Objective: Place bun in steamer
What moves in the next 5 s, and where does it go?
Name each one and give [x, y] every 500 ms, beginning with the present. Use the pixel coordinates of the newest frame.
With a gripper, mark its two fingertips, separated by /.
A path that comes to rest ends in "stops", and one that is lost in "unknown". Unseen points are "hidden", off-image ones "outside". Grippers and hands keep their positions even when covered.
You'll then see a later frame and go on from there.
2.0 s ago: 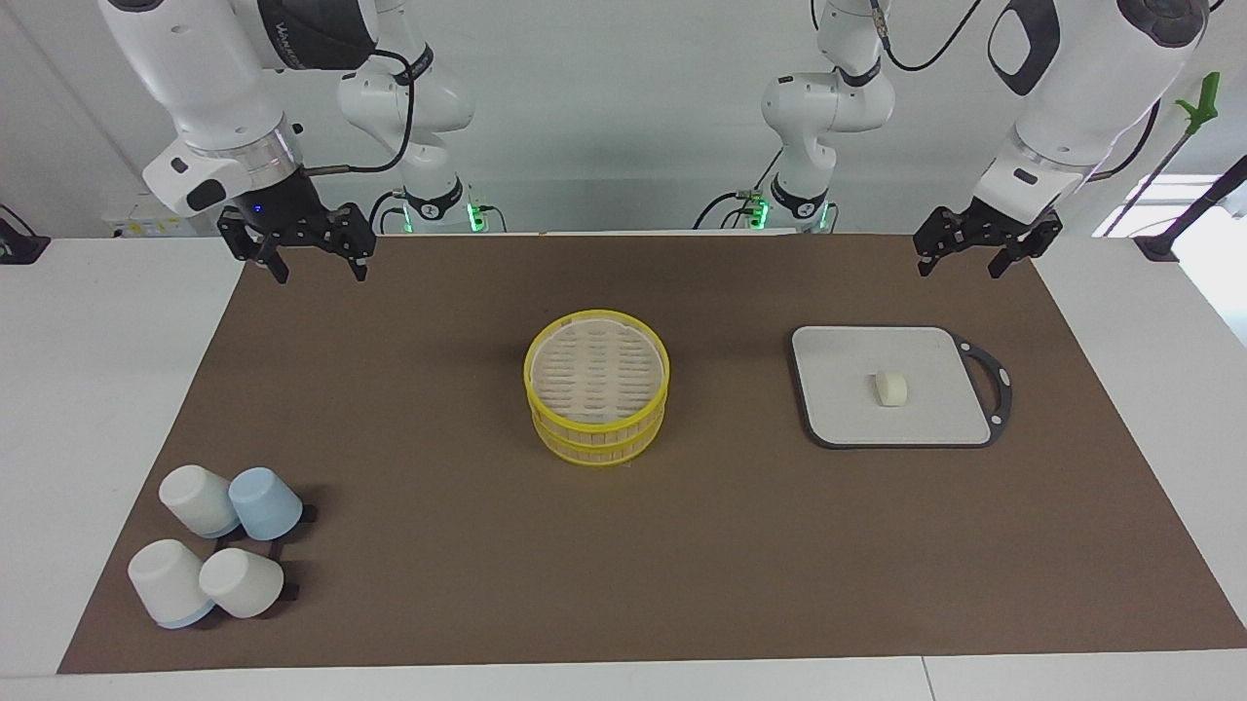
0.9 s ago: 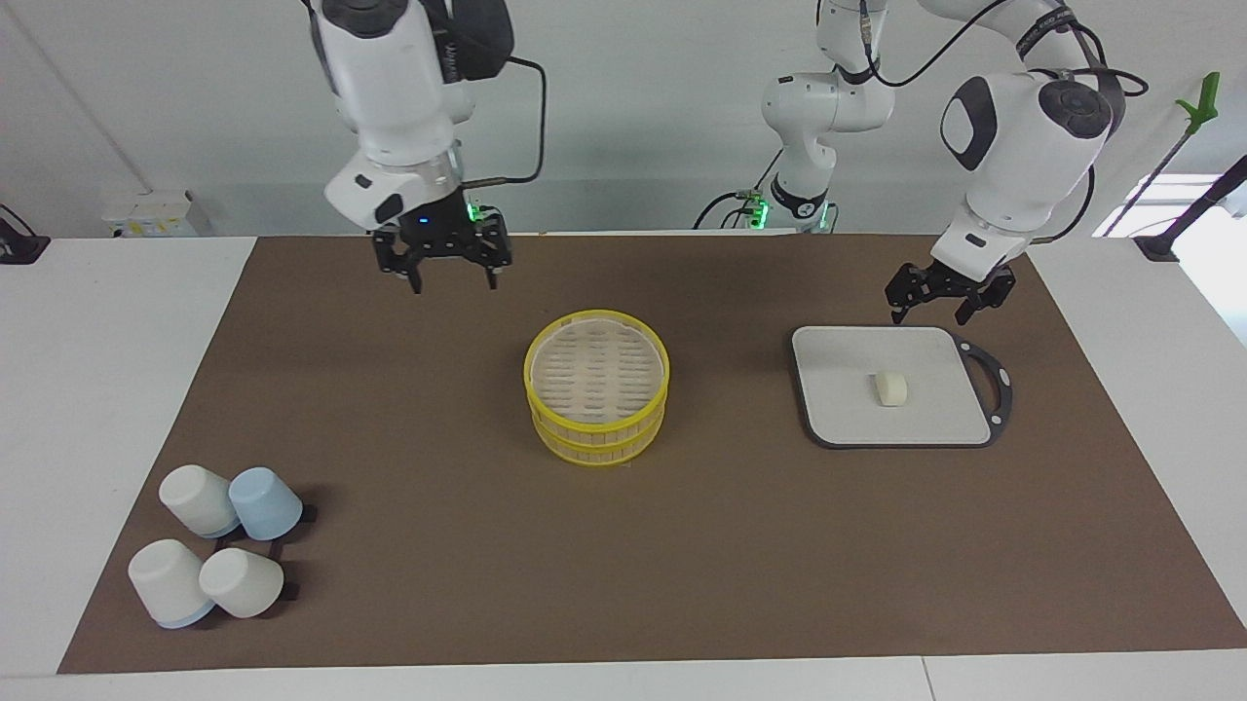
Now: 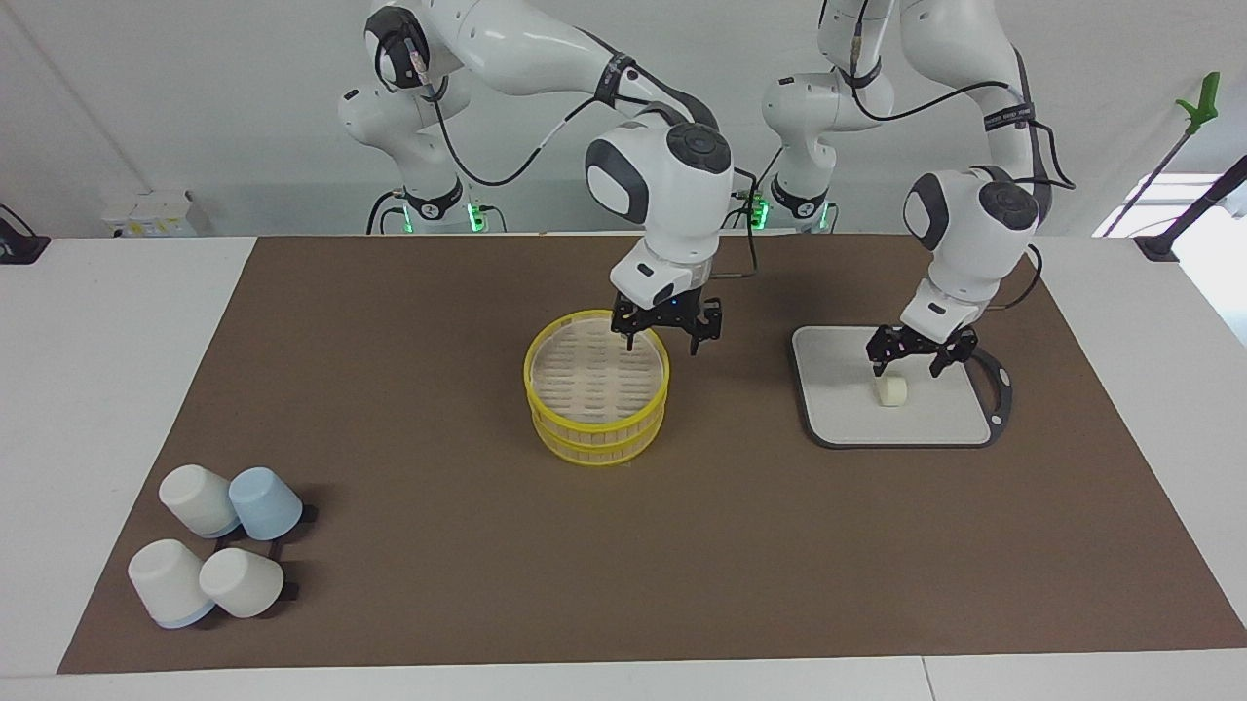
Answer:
yellow-rimmed steamer lid: [596, 374] [596, 374] [596, 374] [596, 374] [596, 374] [596, 374] [596, 374] [593, 371] [583, 357] [481, 365] [378, 382]
small white bun: [890, 388] [890, 388] [890, 388] [890, 388] [890, 389] [892, 391] [899, 385] [899, 366] [894, 351] [844, 346] [748, 329]
robot's left gripper: [880, 374]/[932, 374] [871, 383]/[921, 383] [868, 389]/[918, 389] [870, 395]/[907, 395] [872, 397]/[900, 397] [875, 397]/[898, 397] [881, 392]/[905, 392] [881, 373]/[907, 373] [876, 357]/[902, 357] [827, 353]/[853, 352] [734, 337]/[758, 336]
robot's right gripper: [631, 349]/[689, 353] [633, 379]/[690, 379] [637, 364]/[691, 363] [633, 370]/[687, 364] [642, 369]/[689, 364] [650, 373]/[680, 369] [663, 375]/[668, 375] [661, 372]/[665, 372] [650, 353]/[655, 352] [556, 357]/[562, 357] [464, 371]/[470, 370]

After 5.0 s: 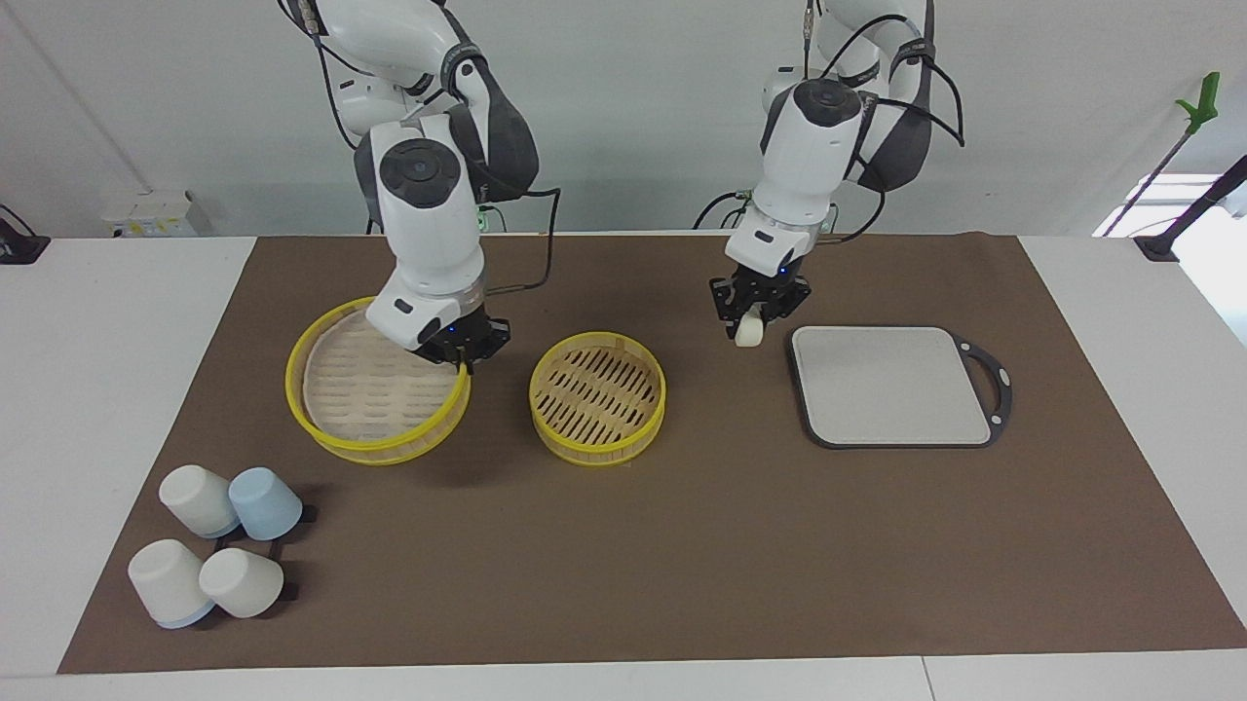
yellow-rimmed steamer lid: [378, 382] [317, 395] [317, 395] [318, 395] [318, 395] [318, 395] [336, 390] [396, 377] [493, 347] [583, 353] [596, 366]
small white bun: [748, 329] [663, 340] [616, 365] [604, 379] [604, 385] [604, 386] [604, 386] [604, 386] [604, 386] hidden hidden
robot's left gripper: [735, 337]/[759, 336] [649, 347]/[673, 346] [601, 373]/[625, 372] [589, 389]/[613, 388] [586, 391]/[621, 390] [579, 386]/[632, 384] [610, 354]/[666, 350] [711, 337]/[772, 331] [848, 307]/[911, 299] [904, 286]/[969, 281] [917, 281]/[979, 279]
robot's right gripper: [465, 371]/[471, 370] [400, 383]/[405, 383] [401, 384]/[407, 384] [402, 384]/[407, 383] [402, 384]/[407, 383] [402, 383]/[408, 382] [405, 381]/[410, 381] [478, 367]/[484, 367] [571, 343]/[577, 343] [651, 355]/[656, 355] [665, 368]/[670, 368]

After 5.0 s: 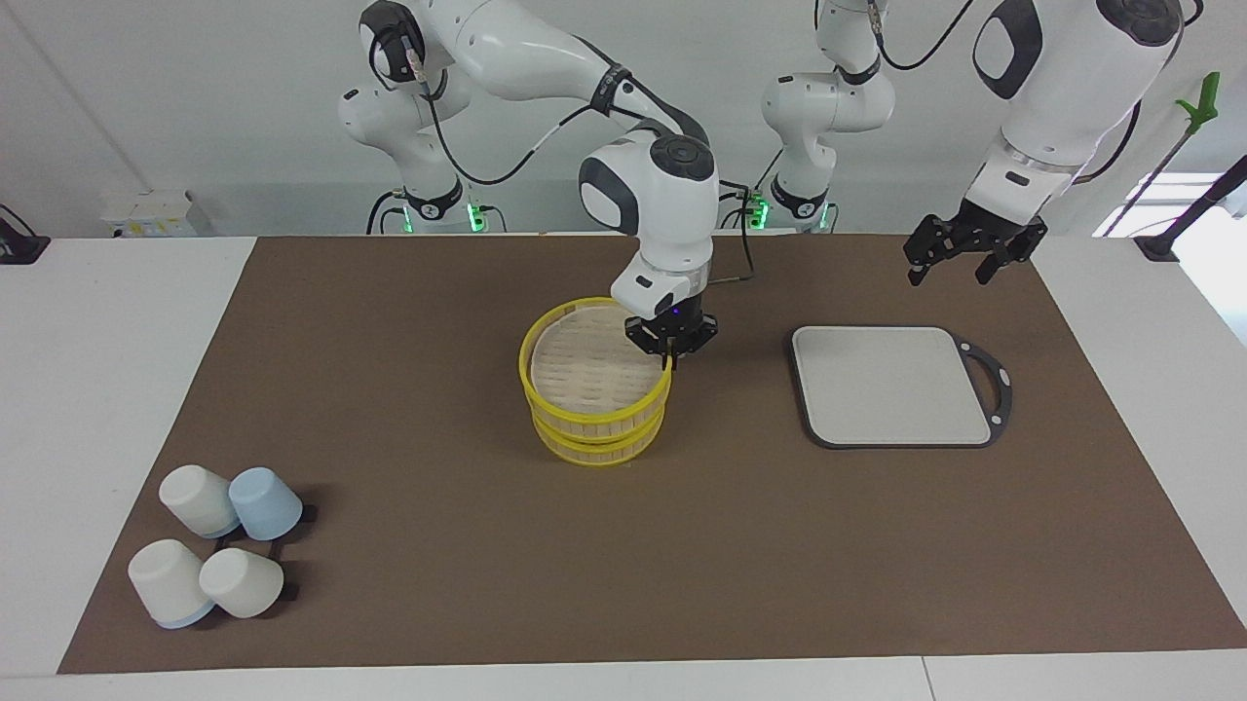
robot's right gripper: [665, 368]/[670, 368] [663, 374]/[668, 374] [662, 378]/[667, 378] [665, 378]/[670, 378] [665, 378]/[669, 378] [663, 380]/[668, 380] [663, 381]/[668, 381] [636, 381]/[682, 381] [538, 363]/[600, 368] [404, 347]/[472, 354] [330, 328]/[400, 331]

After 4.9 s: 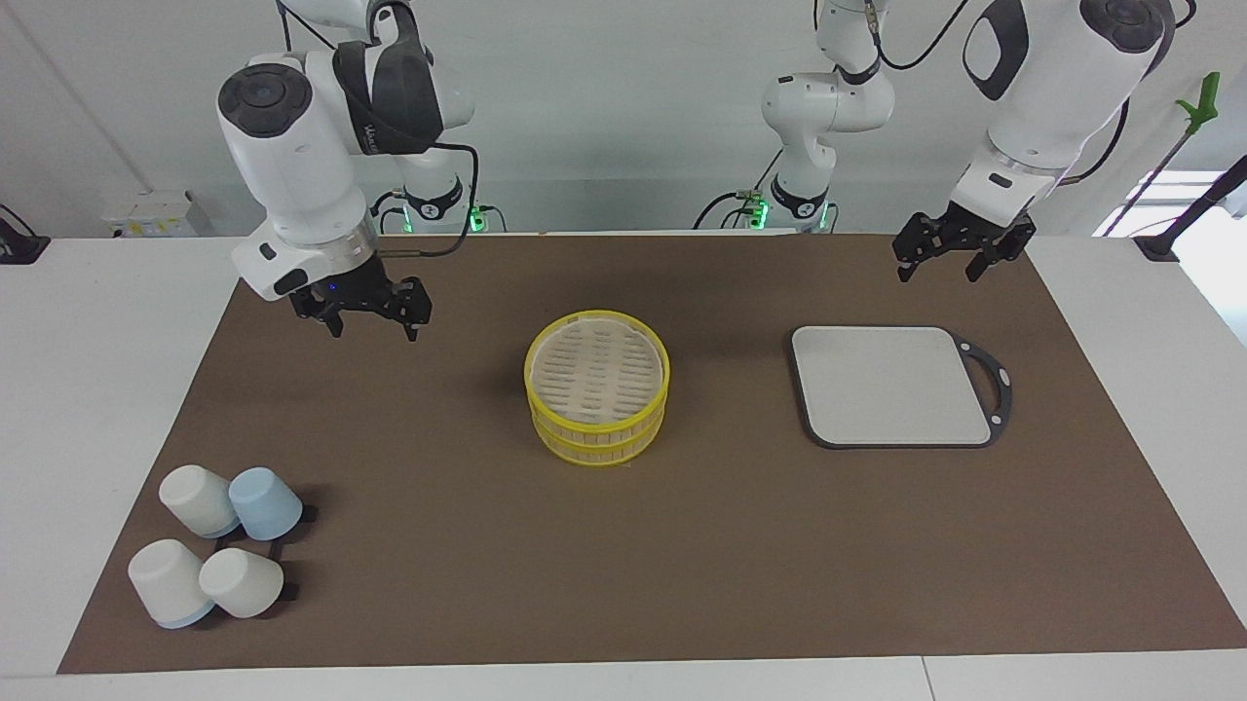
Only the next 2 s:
robot's right gripper: [344, 334]/[413, 338] [315, 305]/[384, 306] [319, 303]/[388, 303] stops

